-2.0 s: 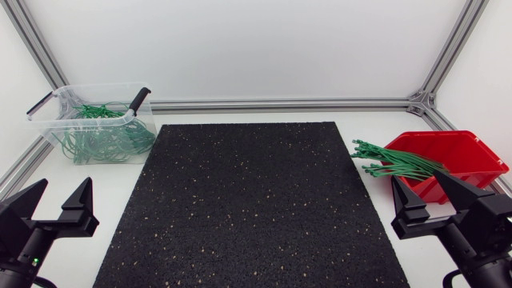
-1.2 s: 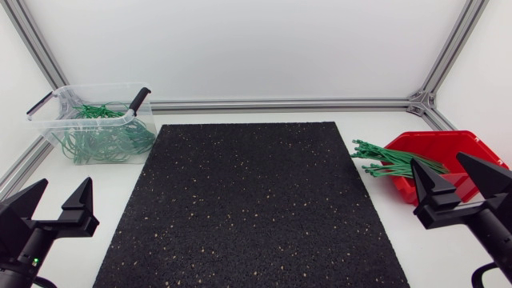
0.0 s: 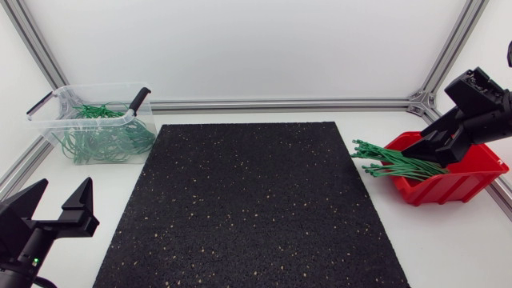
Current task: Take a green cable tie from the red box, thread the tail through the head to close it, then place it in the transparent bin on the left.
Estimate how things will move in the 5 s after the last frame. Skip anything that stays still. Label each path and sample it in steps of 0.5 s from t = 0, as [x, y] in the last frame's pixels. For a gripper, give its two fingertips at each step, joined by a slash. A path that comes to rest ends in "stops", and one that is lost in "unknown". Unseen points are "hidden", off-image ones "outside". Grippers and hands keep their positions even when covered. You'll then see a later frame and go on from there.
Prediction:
green cable tie: [406, 170] [406, 170] [406, 170] [406, 170] [406, 170] [406, 170] [406, 170] [406, 170] [406, 170] [404, 178] [402, 181]
robot's right gripper: [399, 155]/[419, 135] [386, 182]/[396, 152] [387, 213]/[388, 182] [389, 206]/[392, 173] [389, 219]/[389, 185] [402, 228]/[399, 192] [396, 223]/[393, 189] [390, 208]/[390, 175] [390, 201]/[391, 170] [403, 225]/[400, 190] [386, 217]/[384, 182]

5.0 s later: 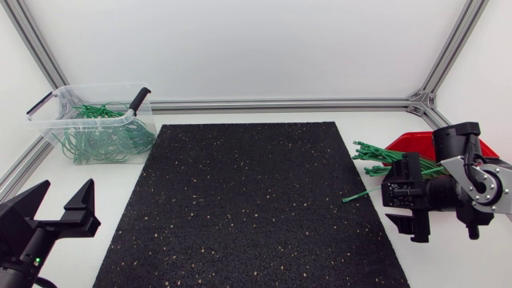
green cable tie: [402, 181] [401, 182] [400, 186] [399, 189] [400, 190] [408, 184] [394, 186] [361, 193] [324, 200] [287, 207] [278, 199]
robot's left gripper: [51, 182]/[97, 181] [52, 182]/[98, 181] [52, 183]/[98, 181] [52, 183]/[98, 181] [52, 183]/[98, 181] [54, 182]/[100, 182] [61, 181]/[106, 182] [72, 184]/[115, 187] [109, 161]/[142, 165] [179, 145]/[201, 153] [219, 136]/[229, 135]
robot's right gripper: [386, 217]/[383, 183] [375, 206]/[373, 185] [369, 200]/[368, 189] [367, 197]/[366, 190] [367, 196]/[367, 196] [368, 176]/[368, 176] [354, 169]/[354, 169] [315, 184]/[315, 184] [278, 190]/[278, 190] [254, 179]/[254, 179] [248, 155]/[248, 155]

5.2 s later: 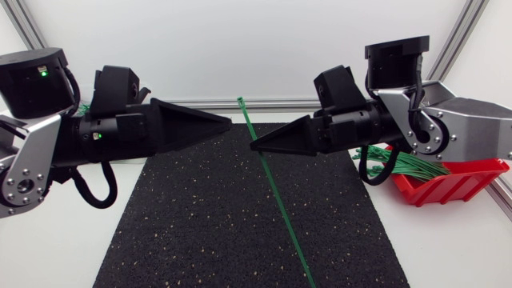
green cable tie: [277, 196] [276, 194] [274, 194] [275, 195] [276, 196] [272, 196] [252, 185] [224, 175] [206, 192] [197, 199] [195, 201]
robot's left gripper: [226, 132]/[234, 125] [250, 127]/[260, 116] [252, 121]/[261, 107] [251, 112]/[256, 105] [253, 111]/[255, 108] [254, 111]/[254, 111] [253, 111]/[253, 111] [217, 102]/[217, 102] [203, 116]/[203, 116] [202, 136]/[202, 136] [199, 130]/[199, 130]
robot's right gripper: [248, 146]/[248, 146] [246, 136]/[246, 136] [245, 136]/[245, 136] [246, 142]/[246, 142] [249, 138]/[249, 138] [250, 139]/[250, 139] [244, 142]/[244, 142] [246, 171]/[250, 164] [253, 192]/[262, 163] [246, 203]/[249, 162] [239, 177]/[237, 133]

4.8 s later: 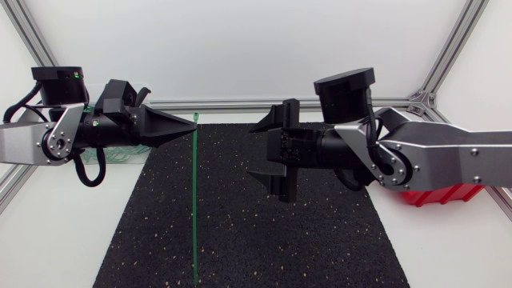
green cable tie: [194, 200] [196, 202] [197, 205] [198, 207] [198, 207] [198, 207] [199, 208] [200, 209] [202, 211] [201, 218] [204, 236]
robot's left gripper: [198, 129]/[198, 129] [200, 132]/[200, 131] [204, 135]/[204, 135] [205, 136]/[205, 135] [205, 135]/[205, 135] [206, 136]/[206, 136] [207, 137]/[207, 136] [207, 137]/[207, 137] [205, 135]/[205, 135] [194, 137]/[194, 137] [201, 148]/[201, 148]
robot's right gripper: [245, 175]/[248, 131] [228, 184]/[211, 148] [205, 214]/[177, 193] [209, 252]/[178, 244] [202, 269]/[175, 266] [196, 271]/[188, 270] [201, 267]/[193, 265] [197, 261]/[192, 260] [192, 258]/[191, 257] [179, 260]/[179, 260] outside

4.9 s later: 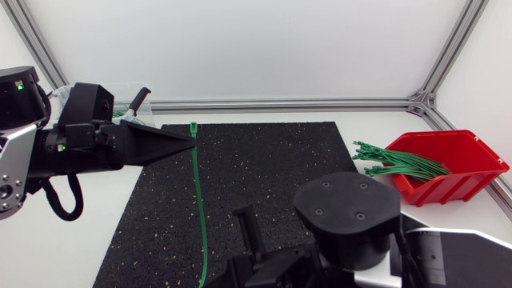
green cable tie: [201, 234] [214, 248] [211, 254] [213, 235] [218, 215] [224, 203] [230, 191] [230, 192] stops
robot's left gripper: [197, 144]/[197, 144] [210, 156]/[210, 156] [224, 175]/[224, 175] [221, 176]/[221, 176] [213, 160]/[213, 160] [217, 156]/[217, 156] [214, 146]/[214, 146] [214, 146]/[214, 146] [217, 149]/[217, 149] stops
robot's right gripper: outside outside outside [185, 261]/[185, 261] [200, 177]/[200, 177] [213, 158]/[213, 158] [215, 173]/[215, 173] [215, 176]/[215, 176] [216, 178]/[216, 178] [218, 175]/[218, 175] [219, 173]/[219, 173]

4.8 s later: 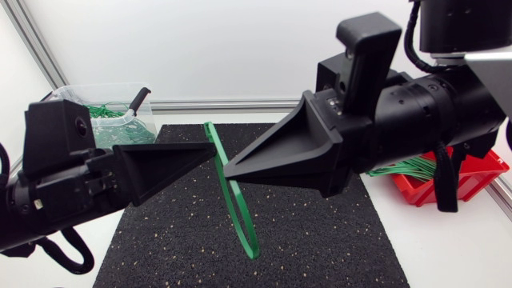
green cable tie: [233, 194] [233, 195] [233, 196] [234, 196] [234, 197] [241, 196] [248, 195] [256, 194] [249, 180] [246, 177] [244, 176]
robot's left gripper: [217, 149]/[217, 149] [219, 151]/[219, 151] [219, 151]/[219, 151] [219, 151]/[219, 151] [219, 152]/[219, 152] [228, 155]/[229, 155] [236, 158]/[236, 158] [233, 153]/[233, 153] [227, 135]/[227, 135] [230, 135]/[230, 135] [227, 131]/[227, 131]
robot's right gripper: [219, 174]/[219, 174] [218, 179]/[218, 179] [220, 180]/[220, 180] [222, 180]/[222, 180] [222, 181]/[222, 181] [227, 183]/[227, 183] [245, 179]/[245, 179] [248, 177]/[248, 177] [241, 175]/[241, 175] [231, 162]/[231, 162] [230, 160]/[230, 160]

